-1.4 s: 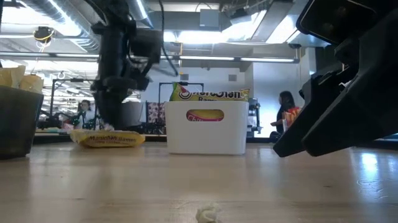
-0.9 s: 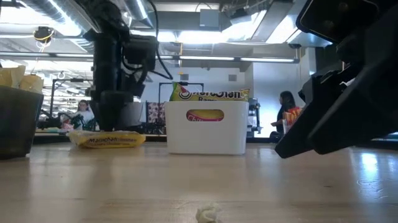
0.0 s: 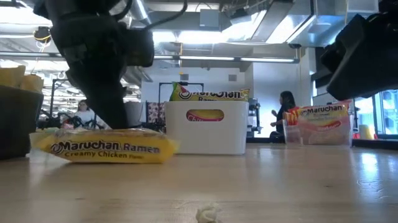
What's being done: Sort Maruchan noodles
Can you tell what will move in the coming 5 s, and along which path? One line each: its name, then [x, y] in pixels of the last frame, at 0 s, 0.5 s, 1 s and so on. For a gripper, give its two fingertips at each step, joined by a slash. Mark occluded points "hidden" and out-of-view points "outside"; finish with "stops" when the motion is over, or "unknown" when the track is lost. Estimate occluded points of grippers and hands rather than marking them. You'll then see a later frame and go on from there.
yellow creamy chicken ramen packet: [104, 146] [93, 150] [81, 155] [75, 158] [93, 156] [121, 160] [151, 164] [169, 167] [186, 165] [186, 138] [185, 120]
robot's left gripper: [118, 143]/[116, 138] [116, 137]/[96, 121] [55, 97]/[5, 55] [23, 123]/outside [42, 154]/[12, 153] [83, 142]/[60, 139] [106, 138]/[97, 136] [116, 106]/[103, 84] [110, 164]/[93, 166] [114, 165]/[95, 168] [119, 151]/[104, 148]
robot's right gripper: outside/[342, 93] outside/[345, 89] outside/[278, 32] outside/[216, 36] [178, 71]/[184, 106] [172, 109]/[184, 125] [269, 69]/[226, 138] [238, 36]/[242, 85] [202, 114]/[221, 149] [159, 106]/[184, 158] [155, 103]/[172, 144]

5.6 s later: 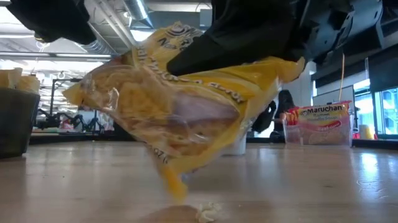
yellow creamy chicken ramen packet: [183, 102] [228, 85] [243, 71] [237, 60] [227, 48] [217, 37] [208, 28] hidden hidden hidden hidden
robot's left gripper: [92, 43]/outside [139, 56]/[134, 14] [172, 66]/[178, 18] [182, 57]/[186, 4] [200, 50]/outside [205, 33]/outside [190, 29]/outside outside outside outside outside
robot's right gripper: [164, 76]/[169, 99] [218, 57]/[217, 75] [235, 54]/[233, 71] [221, 28]/[219, 49] outside/[202, 24] outside/[200, 27] outside/[300, 45] outside/[299, 48] outside outside outside

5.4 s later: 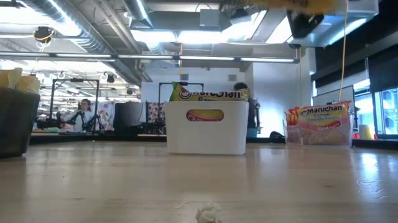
yellow creamy chicken ramen packet: [280, 0] [254, 25] [250, 26] [247, 24] [207, 9] hidden hidden hidden hidden hidden hidden
robot's left gripper: outside outside [237, 3]/outside [244, 31]/[251, 1] [235, 8]/outside outside outside outside outside outside outside
robot's right gripper: outside [242, 31]/[240, 45] [240, 34]/[238, 48] [241, 31]/[238, 45] outside/[243, 44] outside/[270, 28] outside/[265, 31] outside/[266, 32] outside/[266, 32] outside/[266, 32] outside/[268, 29]

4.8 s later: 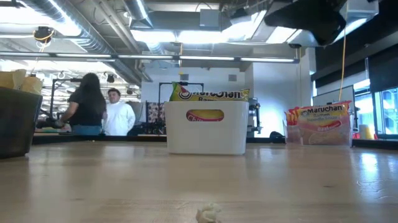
yellow creamy chicken ramen packet: hidden hidden hidden hidden hidden [248, 139] [261, 139] [276, 140] [300, 143] [312, 144] [312, 146]
robot's left gripper: outside outside [123, 52]/[119, 45] [160, 73]/[160, 67] [163, 77]/[165, 72] [160, 78]/[160, 71] [153, 75]/[150, 67] [142, 73]/[137, 62] [109, 57]/[99, 29] [146, 19]/outside [160, 64]/[162, 17]
robot's right gripper: outside/[266, 21] [249, 48]/[258, 64] [238, 90]/[247, 92] [230, 116]/[232, 116] [221, 133]/[221, 133] [245, 134]/[245, 134] [266, 135]/[266, 135] [286, 137]/[286, 137] [302, 135]/[302, 135] [314, 101]/[314, 101] [299, 137]/[299, 137]

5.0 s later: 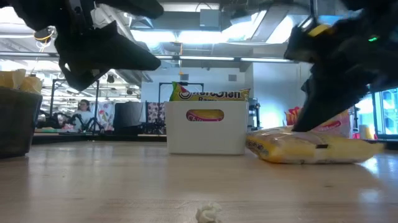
yellow creamy chicken ramen packet: [312, 146] [330, 159] [330, 159] [336, 164] [348, 152] [344, 126] [325, 89] [319, 61] [330, 51] [330, 42] [327, 24]
robot's left gripper: [160, 64]/[162, 17] [179, 64]/[184, 15] [328, 64]/outside [341, 148]/outside [323, 165]/[388, 158] [324, 158]/[387, 149] outside outside [262, 2]/outside [278, 5]/outside [281, 19]/outside
robot's right gripper: [299, 137]/[299, 137] [334, 100]/[334, 100] [370, 93]/[355, 106] [354, 107]/[349, 146] [353, 136]/[348, 177] [323, 88]/[307, 129] [325, 108]/[314, 119] [326, 52]/[308, 71] [342, 43]/[320, 65] [337, 40]/[315, 62] [318, 20]/[300, 45]

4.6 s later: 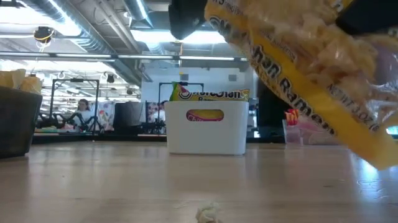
yellow creamy chicken ramen packet: [330, 40] [326, 20] [322, 6] [313, 25] [302, 63] [313, 71] [321, 22] [336, 0] [333, 0] [313, 9] [323, 43]
robot's left gripper: [280, 12]/outside [282, 16]/outside [288, 4]/outside [279, 3]/outside [255, 20]/outside [273, 50]/[297, 18] [262, 13]/outside outside outside outside outside
robot's right gripper: [332, 36]/[312, 58] [314, 10]/[296, 37] outside/[280, 22] outside/[314, 34] outside/[392, 92] outside/[369, 95] outside/[353, 108] outside outside outside/[296, 10] [327, 48]/[306, 67]

